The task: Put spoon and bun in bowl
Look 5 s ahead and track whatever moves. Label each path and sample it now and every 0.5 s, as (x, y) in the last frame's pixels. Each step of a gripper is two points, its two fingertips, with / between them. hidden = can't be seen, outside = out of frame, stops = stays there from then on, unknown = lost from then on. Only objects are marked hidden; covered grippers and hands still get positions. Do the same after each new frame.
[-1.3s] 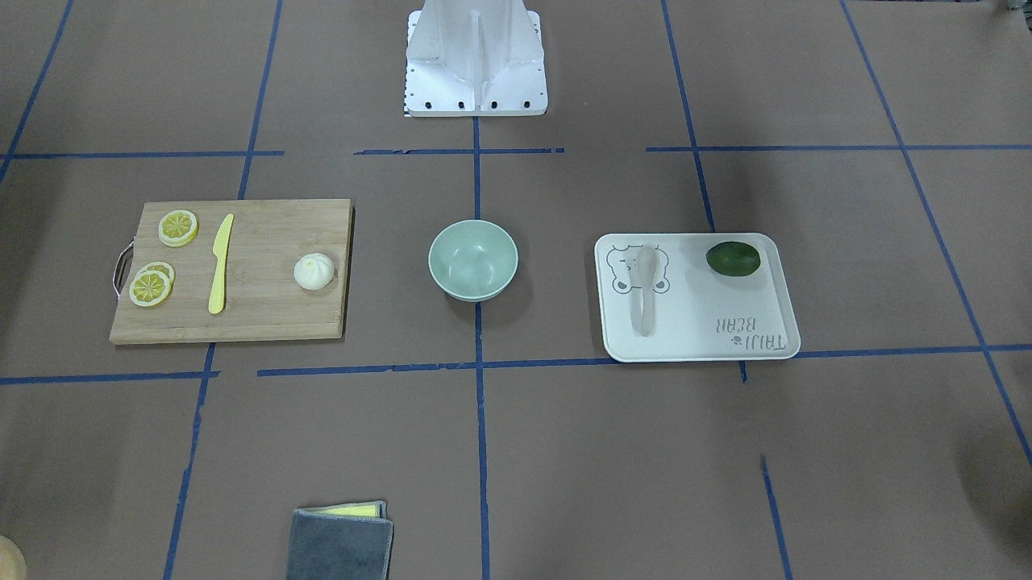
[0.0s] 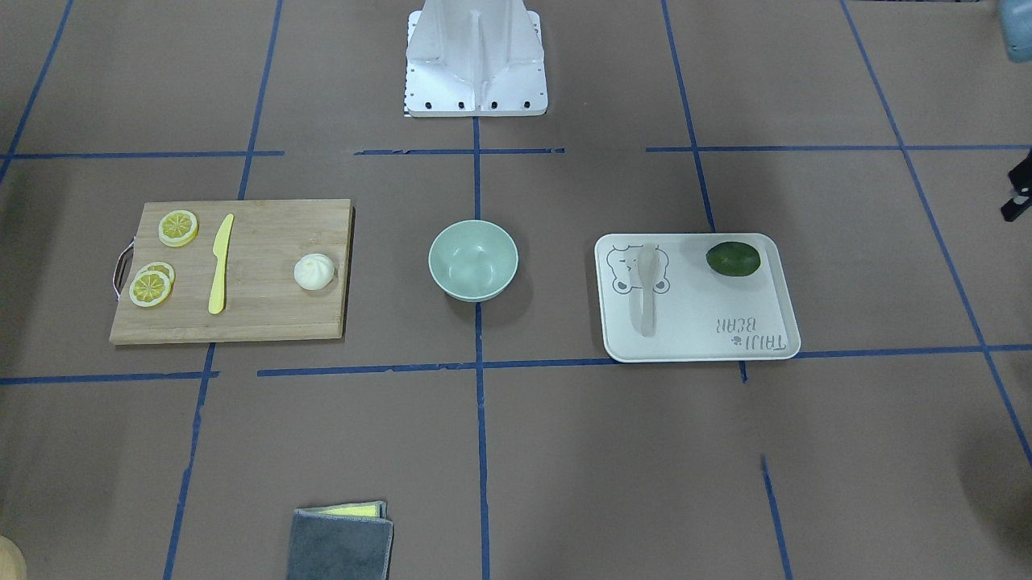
robot's left gripper: outside/(1009, 216) (861, 242)/(802, 231) (718, 251)/(664, 242) (678, 272)/(628, 262) (684, 289)/(637, 279) (681, 301)/(636, 291) (675, 303)/(633, 295) (671, 305)/(634, 297) (667, 306)/(636, 299) (657, 305)/(637, 301) (653, 302)/(633, 298)

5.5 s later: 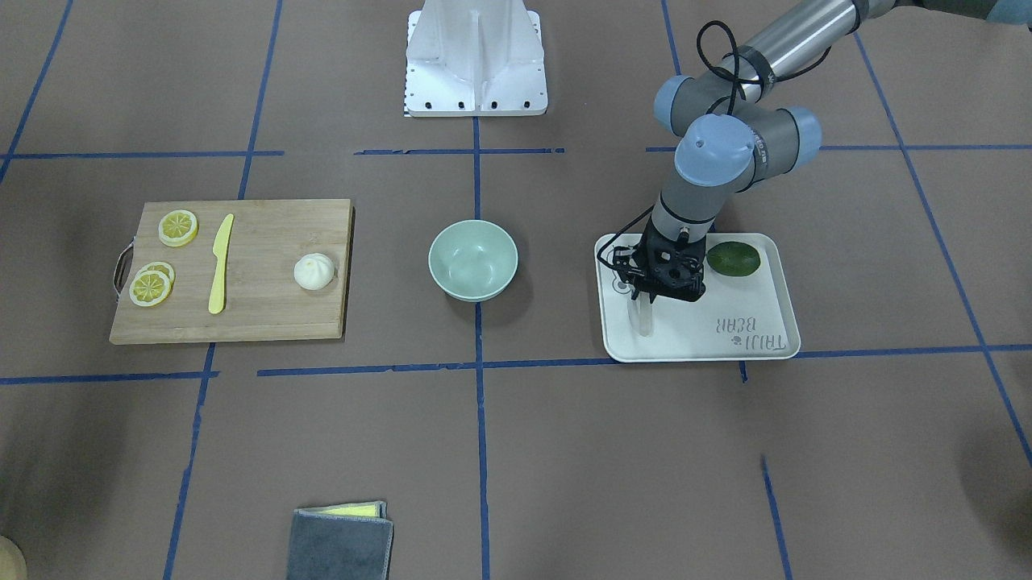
white spoon: (645, 287) (630, 283) (616, 279) (577, 276) (509, 275) (478, 275) stops
robot's left gripper: (651, 301)/(634, 298) (649, 295)/(639, 292) (642, 283)/(631, 281) (572, 275)/(561, 274) (494, 265)/(483, 265) (471, 267)/(460, 267) (489, 269)/(474, 268) (507, 256)/(454, 251) (561, 266)/(497, 259) (645, 273)/(576, 263) (685, 274)/(614, 264)
robot's right gripper: outside outside (70, 259)/outside (237, 254)/(169, 253) (286, 244)/(222, 244) (291, 242)/(227, 244) (291, 243)/(227, 244) (295, 242)/(231, 243) (322, 242)/(261, 243) (330, 255)/(273, 255) (342, 269)/(287, 269)

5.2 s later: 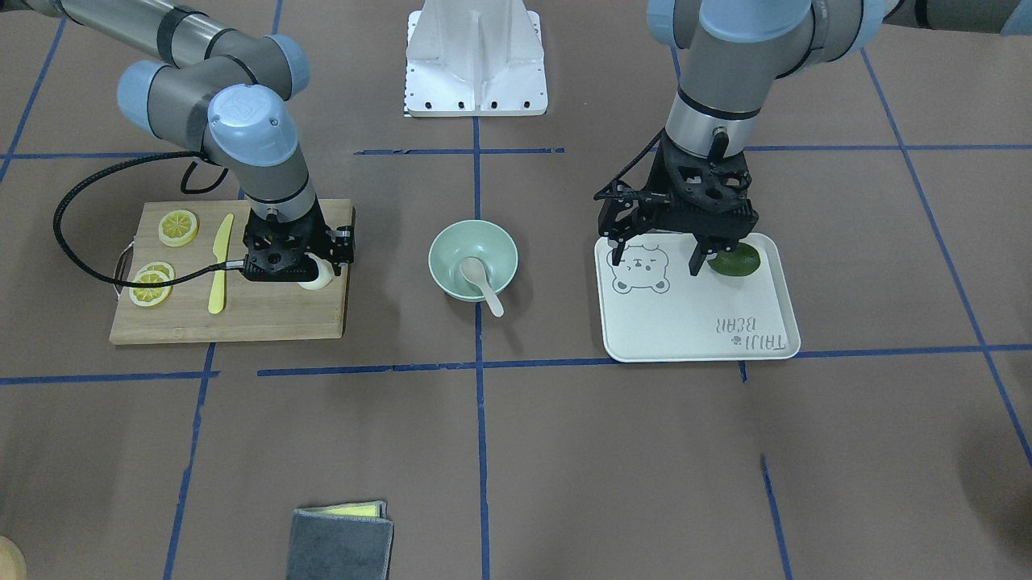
round white bun: (314, 271) (318, 266) (335, 262) (381, 259) (425, 256) (437, 259) (449, 263) (461, 266) stops
robot's left gripper: (689, 274)/(618, 265) (701, 271)/(628, 263) (759, 275)/(682, 267) (866, 280)/(783, 269) (956, 279)/(867, 266) (990, 280)/(898, 267) (992, 280)/(900, 268) (1027, 280)/(933, 265) outside/(1018, 256) outside outside
robot's right gripper: (338, 271)/(290, 270) (320, 271)/(312, 271) (330, 258)/(323, 259) (370, 250)/(365, 251) (429, 253)/(424, 253) (466, 249)/(461, 250) (491, 246)/(460, 250) (446, 241)/(383, 247) (259, 229)/(183, 237) outside outside

